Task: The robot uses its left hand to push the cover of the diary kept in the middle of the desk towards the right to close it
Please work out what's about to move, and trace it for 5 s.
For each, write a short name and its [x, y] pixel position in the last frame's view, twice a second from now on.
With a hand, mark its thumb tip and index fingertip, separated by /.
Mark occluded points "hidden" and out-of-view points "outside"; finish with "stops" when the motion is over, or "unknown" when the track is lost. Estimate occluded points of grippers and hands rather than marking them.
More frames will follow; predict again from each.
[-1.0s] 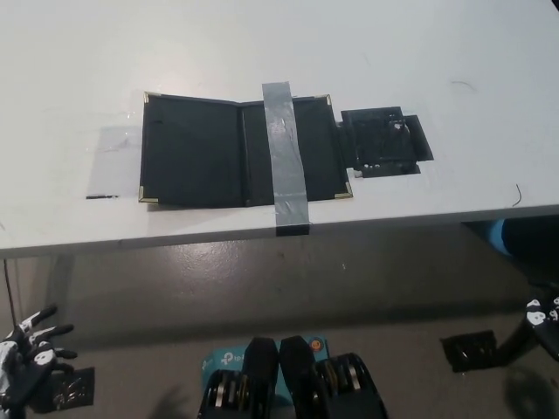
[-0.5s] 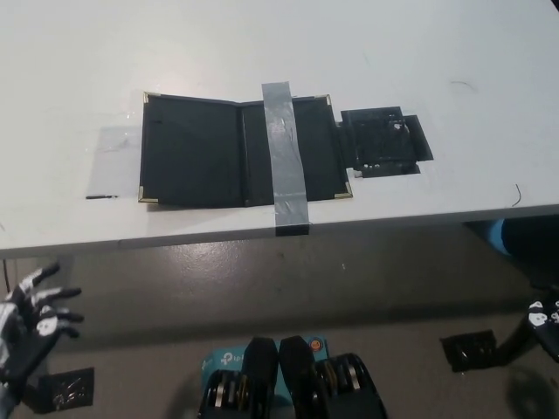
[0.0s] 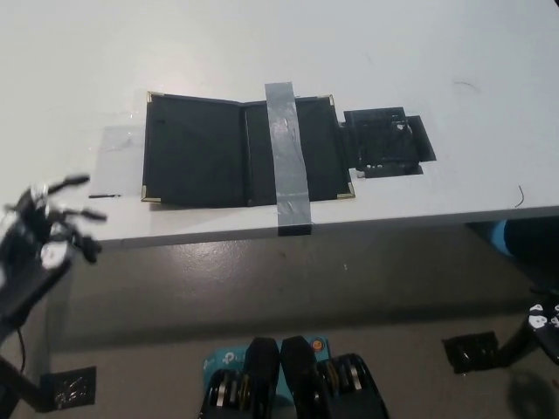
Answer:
black diary with gold corners: [244, 152] [244, 152] [244, 152] [244, 152] [245, 151] [253, 145] [279, 139] [291, 144] [292, 148] stops
left robot hand: [87, 179]/[105, 217] [52, 116]/[99, 134] [8, 145]/[75, 140] [19, 159]/[88, 152] [61, 146]/[123, 146] [114, 137]/[181, 135] [197, 96]/[254, 102] [234, 101]/[272, 117] [217, 119]/[253, 136] [151, 80]/[209, 79] [27, 69]/[93, 12]
right robot hand: [535, 308]/[533, 290] [536, 307]/[533, 291] [535, 308]/[532, 291] [535, 307]/[532, 290] [535, 303]/[530, 287] [534, 297]/[530, 282] [529, 296]/[524, 281] [511, 300]/[506, 284] [498, 304]/[492, 288] [498, 309]/[492, 294] [502, 312]/[496, 298]

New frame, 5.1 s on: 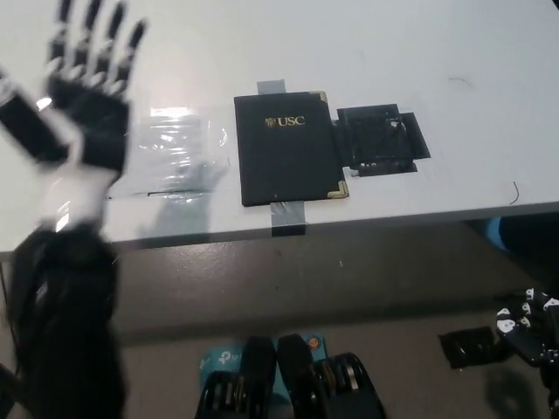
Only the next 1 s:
left robot hand: [0, 70]/[66, 0] [0, 306]/[23, 280] [3, 321]/[37, 299]
right robot hand: [502, 312]/[497, 299] [521, 285]/[515, 266] [523, 281]/[518, 264]

